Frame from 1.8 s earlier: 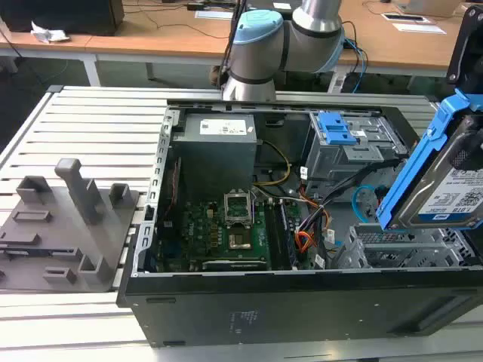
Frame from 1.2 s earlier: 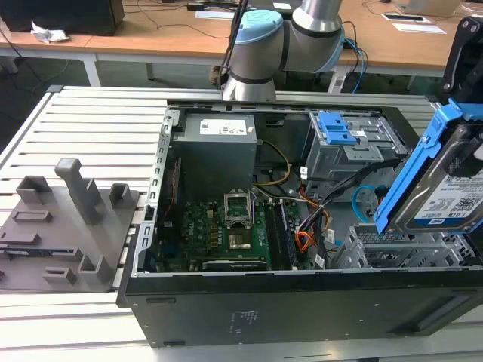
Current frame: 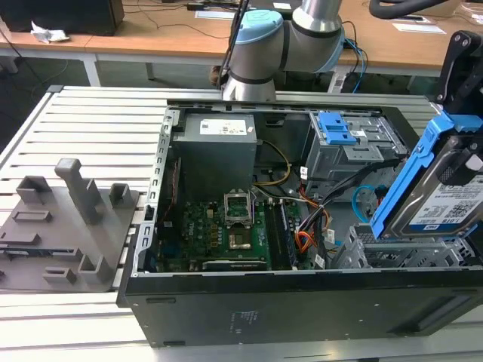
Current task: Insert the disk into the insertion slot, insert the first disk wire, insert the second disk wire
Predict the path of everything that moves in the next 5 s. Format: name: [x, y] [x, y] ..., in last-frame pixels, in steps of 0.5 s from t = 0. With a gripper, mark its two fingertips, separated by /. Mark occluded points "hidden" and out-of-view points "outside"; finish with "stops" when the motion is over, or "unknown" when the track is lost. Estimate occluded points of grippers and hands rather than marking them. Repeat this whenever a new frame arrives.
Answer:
hard disk in blue caddy: [456, 179] [453, 182] [450, 186] [446, 189] [442, 195] [439, 196] [436, 194] [432, 189] [429, 187] [426, 191] [422, 195]
gripper: [435, 156]/[449, 177] [433, 159]/[447, 179] [430, 162]/[444, 183] [427, 167]/[440, 188] [423, 173]/[436, 193] [421, 176]/[433, 196] [418, 172]/[431, 192] [414, 165]/[426, 184] [411, 165]/[422, 184] [408, 170]/[419, 188] [404, 176]/[415, 194]

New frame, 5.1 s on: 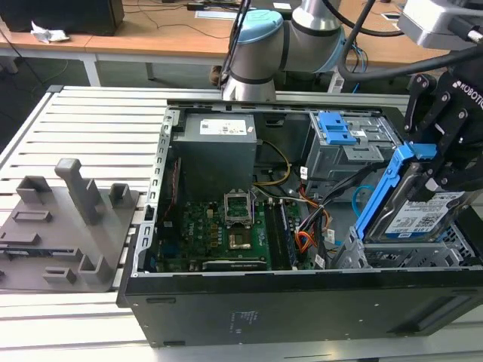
hard disk in blue caddy: [422, 196] [419, 199] [417, 202] [414, 206] [412, 208] [408, 213] [404, 220] [386, 250] [383, 256] stops
gripper: [404, 176]/[414, 195] [402, 179]/[412, 197] [400, 182]/[410, 200] [398, 185]/[408, 203] [395, 189]/[405, 207] [391, 195]/[401, 213] [391, 195]/[400, 214] [390, 193]/[402, 216] [394, 202]/[396, 207] [395, 204]/[395, 205] [397, 206]/[397, 206]

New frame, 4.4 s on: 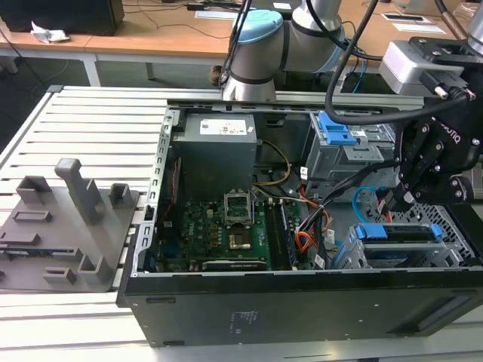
gripper: [395, 204]/[395, 205] [397, 205]/[397, 206] [395, 210]/[395, 210] [393, 215]/[393, 215] [392, 218]/[392, 218] [392, 222]/[393, 222] [396, 223]/[396, 224] [396, 223]/[396, 224] [396, 223]/[396, 224] [397, 223]/[397, 224] [403, 223]/[403, 223]

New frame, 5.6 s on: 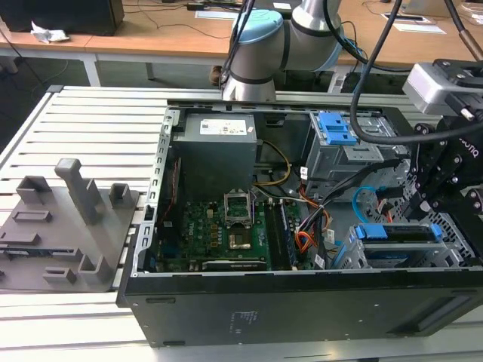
gripper: [411, 212]/[411, 212] [411, 212]/[411, 212] [409, 208]/[409, 208] [405, 200]/[405, 201] [400, 192]/[400, 192] [394, 180]/[394, 180] [391, 176]/[391, 176] [391, 177]/[391, 177] [393, 177]/[393, 177] [392, 175]/[396, 183] [390, 181]/[395, 188]

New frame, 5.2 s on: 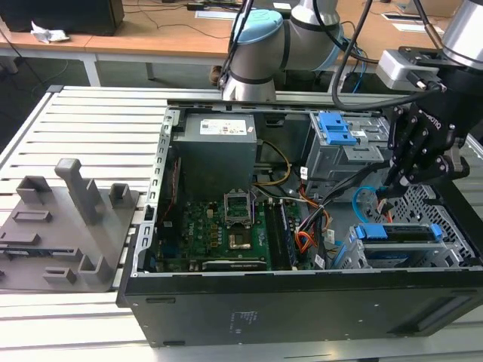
black power connector with red wires: [388, 195] [388, 195] [388, 195] [388, 195] [388, 195] [388, 196] [388, 197] [390, 199] [394, 203] [397, 206] [401, 211]
gripper: [390, 183]/[394, 190] [389, 185]/[394, 192] [390, 181]/[394, 188] [389, 178]/[395, 189] [387, 180]/[395, 195] [387, 182]/[395, 196] [389, 186]/[392, 192] [390, 188]/[391, 191] [394, 190]/[396, 193] [399, 198]/[401, 202] [402, 204]/[404, 208]

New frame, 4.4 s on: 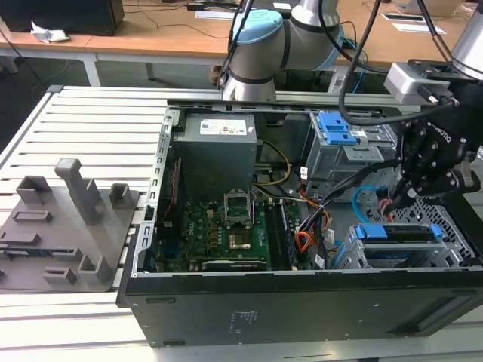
black power connector with red wires: [396, 205] [400, 210] [404, 214] [408, 219] [409, 222] [411, 224] [411, 224] [411, 223] [412, 224] stops
gripper: [398, 196]/[400, 200] [402, 203]/[404, 207] [404, 208]/[407, 212] [407, 213]/[409, 217] [409, 217]/[411, 221] [411, 220]/[413, 224] [409, 218]/[411, 222] [410, 216]/[412, 220] [411, 217]/[413, 222] [411, 219]/[414, 223] [411, 222]/[413, 226]

